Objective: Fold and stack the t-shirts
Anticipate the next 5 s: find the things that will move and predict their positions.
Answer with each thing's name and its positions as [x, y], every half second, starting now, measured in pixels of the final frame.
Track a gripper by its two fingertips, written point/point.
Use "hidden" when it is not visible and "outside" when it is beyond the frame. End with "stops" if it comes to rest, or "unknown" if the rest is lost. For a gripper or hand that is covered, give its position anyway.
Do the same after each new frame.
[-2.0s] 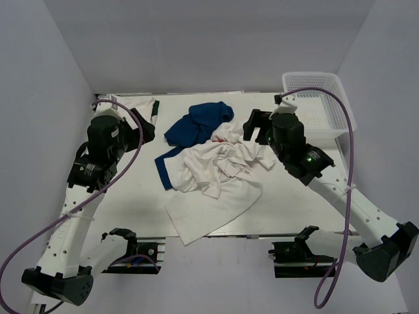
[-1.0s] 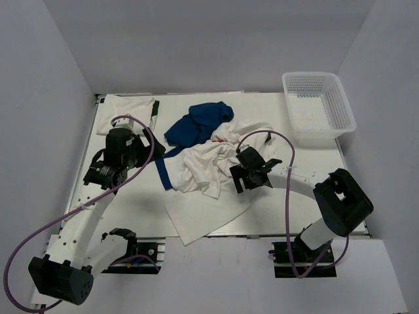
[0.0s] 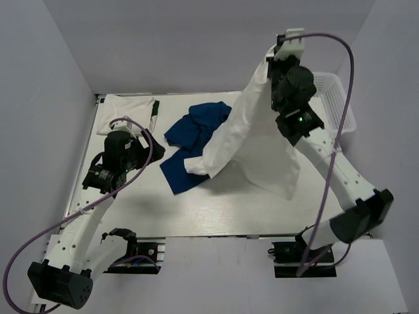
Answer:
white t-shirt with red print: [252, 136] [302, 81] [332, 95] [315, 103] [313, 107] stops
white t-shirt with black print: [249, 139] [250, 139] [250, 139] [250, 139] [250, 139] [250, 139] [249, 139] [257, 113] [303, 98] [314, 108] [310, 120]
robot's left gripper: [144, 156]/[163, 148] [143, 154]/[162, 146] [148, 150]/[168, 142] [149, 150]/[168, 142] [146, 146]/[166, 138] [146, 154]/[166, 146] [145, 159]/[164, 149] [141, 159]/[161, 149] [141, 159]/[161, 150] [145, 157]/[165, 148] [145, 157]/[165, 148]
robot's right gripper: [281, 49]/[281, 49] outside outside [332, 68]/[332, 68] [307, 93]/[326, 97] [261, 116]/[281, 116] [254, 145]/[254, 145] [279, 64]/[279, 64] outside outside [309, 88]/[328, 92]

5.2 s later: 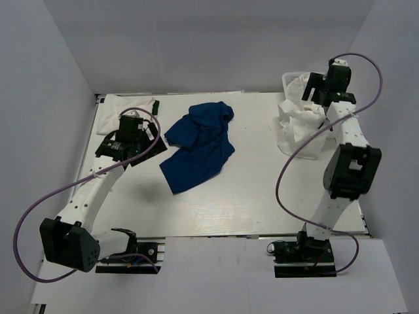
white t-shirt with black print: [309, 123] [310, 122] [310, 122] [311, 120] [312, 111] [313, 101] stops
robot's left gripper: [146, 158]/[165, 148] [148, 162]/[167, 153] [146, 165]/[166, 156] [143, 166]/[163, 157] [143, 165]/[163, 156] [142, 161]/[163, 152] [145, 162]/[165, 153] [142, 158]/[162, 148] [145, 165]/[164, 156] [161, 201]/[180, 195] [174, 195]/[174, 195]
robot's right gripper: [307, 95]/[327, 100] [293, 135]/[312, 142] [287, 138]/[304, 146] [300, 133]/[300, 133] [309, 102]/[309, 102] [336, 71]/[336, 71] [323, 109]/[323, 109] [312, 87]/[332, 92] [245, 110]/[264, 106] [221, 122]/[238, 119] [221, 118]/[230, 118]

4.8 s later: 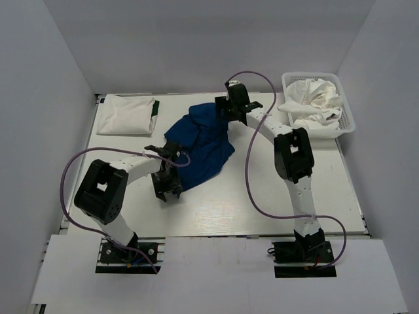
blue Mickey Mouse t-shirt: [198, 145] [202, 143] [236, 124] [251, 107] [205, 134] [219, 165] [219, 166] [219, 166] [220, 164] stops
robot's left gripper: [167, 200]/[178, 197] [174, 183]/[174, 183] [156, 122]/[156, 122] [154, 123]/[154, 123] [149, 130]/[149, 130] [143, 157]/[164, 146] [145, 215]/[165, 203] [147, 212]/[166, 200] [153, 206]/[172, 194] [171, 205]/[190, 199] [186, 205]/[186, 205]
robot's right gripper: [218, 117]/[234, 116] [228, 115]/[229, 115] [249, 80]/[250, 80] [242, 20]/[242, 20] [246, 53]/[247, 53] [260, 115]/[281, 118] [204, 182]/[219, 169] [193, 200]/[199, 190] [196, 181]/[196, 181] [240, 143]/[240, 143] [255, 144]/[255, 144]

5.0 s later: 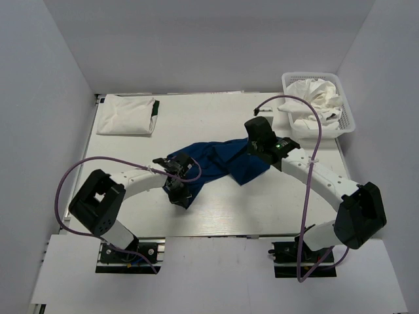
blue Mickey Mouse t-shirt: [219, 164] [237, 143] [257, 114] [244, 131] [236, 154] [235, 158] [236, 158] [236, 156] [238, 151] stops
robot's left gripper: [186, 205]/[186, 205] [174, 144]/[174, 144] [119, 99]/[119, 99] [82, 111]/[82, 111] [150, 146]/[150, 146] [136, 147]/[154, 139] [131, 149]/[151, 139] [134, 159]/[151, 146] [136, 161]/[152, 147] [143, 168]/[154, 156] [143, 165]/[154, 153]
robot's right gripper: [254, 145]/[254, 145] [291, 106]/[291, 106] [394, 23]/[394, 23] [408, 17]/[408, 17] [285, 75]/[285, 75] [252, 85]/[271, 82] [234, 132]/[253, 129] [243, 184]/[262, 183] [251, 161]/[270, 161] [247, 168]/[266, 164] [241, 201]/[260, 192]

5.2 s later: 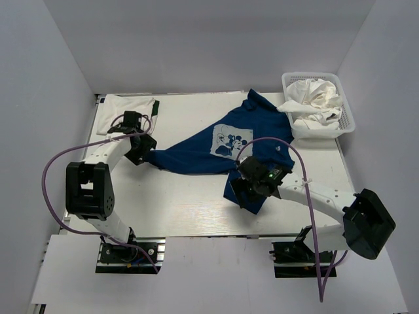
blue Mickey Mouse t-shirt: [240, 148] [240, 148] [240, 148] [231, 137] [221, 106] [231, 124] [211, 134] [223, 85] [221, 80] [219, 156] [220, 160]
robot's left gripper: [143, 161]/[153, 149] [148, 158]/[149, 157] [147, 156]/[147, 156] [139, 135]/[139, 135] [97, 76]/[97, 76] [42, 69]/[42, 69] [96, 42]/[96, 42] [125, 30]/[125, 30] [127, 79]/[127, 79] [145, 195]/[162, 183] [151, 173]/[167, 162]
robot's right gripper: [240, 204]/[259, 195] [243, 205]/[263, 199] [249, 208]/[256, 205] [257, 140]/[257, 140] [347, 61]/[347, 61] outside [348, 31]/[348, 31] outside [319, 69]/[319, 69] [283, 178]/[296, 182] [258, 162]/[279, 165]

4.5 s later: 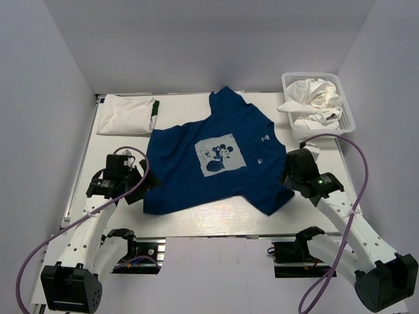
blue Mickey Mouse t-shirt: [219, 159] [220, 160] [221, 163] [224, 175] [224, 175] [223, 174] [221, 169] [221, 166] [221, 166] [222, 168] [223, 169]
robot's left gripper: [145, 195]/[162, 183] [151, 173]/[167, 162] [173, 178]/[190, 170] [173, 196]/[193, 190] [143, 166]/[161, 155] [149, 161]/[165, 150] [144, 142]/[159, 131] [149, 138]/[166, 129] [158, 159]/[175, 150] [160, 157]/[177, 148] [164, 154]/[182, 147]
robot's right gripper: [283, 178]/[296, 182] [258, 162]/[279, 165] [249, 183]/[268, 186] [264, 201]/[285, 208] [251, 154]/[270, 157] [249, 149]/[267, 151] [263, 146]/[281, 150] [255, 140]/[274, 140] [249, 178]/[267, 177] [257, 189]/[276, 193] [261, 177]/[281, 181]

